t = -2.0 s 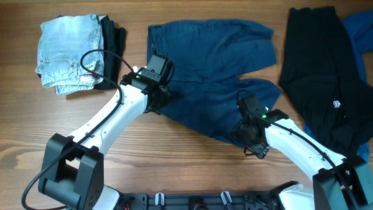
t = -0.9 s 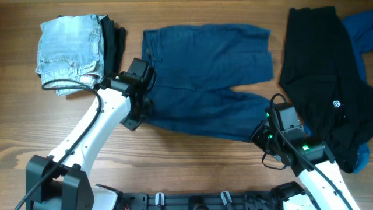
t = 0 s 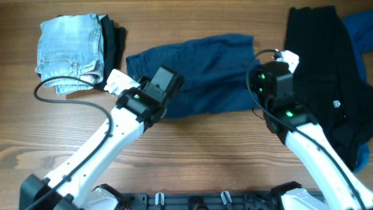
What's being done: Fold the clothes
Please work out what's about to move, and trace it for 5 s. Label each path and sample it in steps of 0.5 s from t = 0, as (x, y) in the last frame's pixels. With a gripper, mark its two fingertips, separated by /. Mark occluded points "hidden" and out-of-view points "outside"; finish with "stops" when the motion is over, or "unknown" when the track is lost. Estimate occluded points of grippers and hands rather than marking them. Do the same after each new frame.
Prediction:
dark blue shorts: (198, 77) (195, 71) stops
robot's left gripper: (137, 87)/(137, 87) (141, 48)/(141, 48) (135, 44)/(141, 33) (133, 54)/(155, 40) (136, 82)/(160, 72) (121, 79)/(143, 67) (126, 81)/(148, 69) (126, 81)/(148, 69) (123, 86)/(146, 74) (123, 83)/(136, 76) (127, 75)/(133, 72)
robot's right gripper: (260, 67)/(260, 67) (259, 44)/(259, 44) (246, 38)/(255, 42) (238, 29)/(263, 34) (236, 48)/(259, 48) (245, 40)/(245, 40) (234, 47)/(234, 47) (238, 25)/(240, 25) (240, 40)/(251, 43) (249, 62)/(249, 62) (252, 70)/(252, 70)

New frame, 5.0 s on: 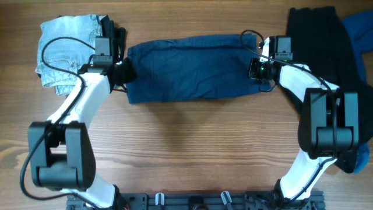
dark blue shorts: (197, 69) (197, 69) (197, 69) (197, 69) (194, 70) (191, 71) (186, 70) (198, 68) (218, 64) (219, 63) (200, 69)
robot's left gripper: (127, 75)/(133, 72) (121, 78)/(138, 74) (128, 77)/(143, 75) (138, 74)/(149, 73) (149, 79)/(149, 79) (148, 65)/(148, 65) (134, 70)/(134, 70) (185, 55)/(185, 55) (195, 57)/(195, 57) (198, 57)/(199, 57) (153, 69)/(154, 69)
robot's right gripper: (252, 70)/(252, 70) (252, 70)/(252, 70) (253, 70)/(253, 70) (253, 70)/(253, 70) (254, 71)/(254, 71) (252, 73)/(252, 73) (233, 75)/(233, 75) (230, 75)/(230, 75) (249, 48)/(249, 48) (261, 53)/(261, 53) (252, 59)/(252, 59)

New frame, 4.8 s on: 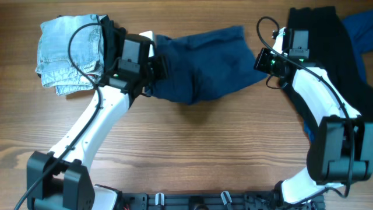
dark blue shorts: (204, 66) (194, 73) (184, 81) (185, 81) (188, 78) (191, 76) (201, 74) (210, 72) stops
robot's left gripper: (163, 64)/(163, 64) (147, 82)/(147, 82) (129, 90)/(129, 90) (129, 84)/(129, 84) (131, 75)/(132, 75) (158, 72)/(158, 72) (183, 70)/(183, 70) (209, 64)/(210, 64) (202, 63)/(227, 66) (187, 65)/(213, 66) (152, 61)/(179, 58)
robot's right gripper: (257, 60)/(257, 60) (241, 51)/(241, 51) (233, 59)/(233, 59) (224, 67)/(224, 67) (226, 68)/(226, 68) (225, 67)/(225, 67) (225, 67)/(225, 67) (225, 67)/(225, 67) (226, 67)/(226, 67) (257, 52)/(265, 54) (227, 63)/(238, 61)

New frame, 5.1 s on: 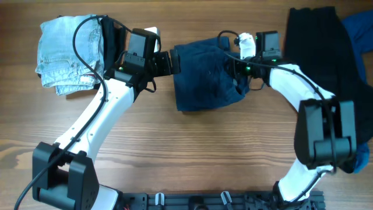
dark blue shorts: (210, 74) (213, 65) (212, 64) (211, 64) (211, 64) (211, 64) (209, 60) (209, 60) (198, 56) (186, 53) (174, 49)
robot's left gripper: (152, 62)/(179, 58) (152, 62)/(179, 59) (152, 62)/(179, 59) (157, 63)/(183, 61) (193, 86)/(200, 87) (188, 93)/(189, 94) (141, 33)/(150, 37) (200, 49)/(213, 62) (228, 60)/(248, 74) (221, 78)/(239, 92) (180, 70)/(199, 87)
robot's right gripper: (225, 65)/(233, 64) (226, 33)/(226, 33) (223, 33)/(245, 31) (236, 54)/(257, 52) (270, 47)/(277, 49) (270, 47)/(277, 49) (270, 46)/(277, 49) (275, 40)/(294, 51) (279, 44)/(297, 56) stops

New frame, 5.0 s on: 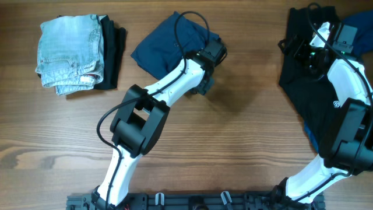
dark blue shorts: (174, 49) (171, 46) (166, 47) (172, 26) (133, 16) (88, 9) (76, 13) (81, 30) (82, 36) stops
robot's left gripper: (180, 69)/(200, 85) (183, 52)/(202, 66) (190, 63)/(190, 63) (157, 29)/(158, 29) (130, 12)/(130, 12) outside outside (68, 36)/(70, 42) (89, 61)/(102, 82) (104, 31)/(122, 29) (66, 8)/outside
robot's right gripper: (280, 44)/(298, 57) (280, 43)/(298, 55) (280, 42)/(298, 55) (280, 42)/(298, 55) (278, 42)/(295, 54) (276, 44)/(294, 57) (268, 43)/(286, 55) (269, 41)/(287, 52) (269, 41)/(287, 52) (268, 43)/(287, 54) (269, 44)/(288, 53)

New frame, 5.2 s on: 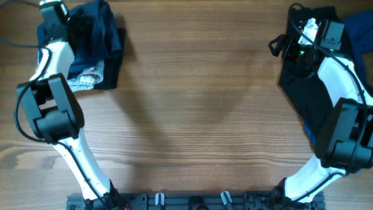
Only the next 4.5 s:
robot's left gripper: (60, 26)/(84, 16) (67, 30)/(89, 21) (59, 22)/(85, 13) (70, 38)/(105, 32) (85, 54)/(119, 50) (85, 54)/(119, 50) (67, 61)/(108, 59) (30, 99)/(83, 101) (87, 101)/(123, 108) (88, 108)/(118, 106)
robot's right gripper: (270, 45)/(291, 53) (273, 42)/(295, 50) (280, 28)/(304, 33) (331, 7)/outside (323, 30)/(366, 32) (298, 33)/(330, 38) (279, 53)/(304, 60) (277, 56)/(302, 63) stops

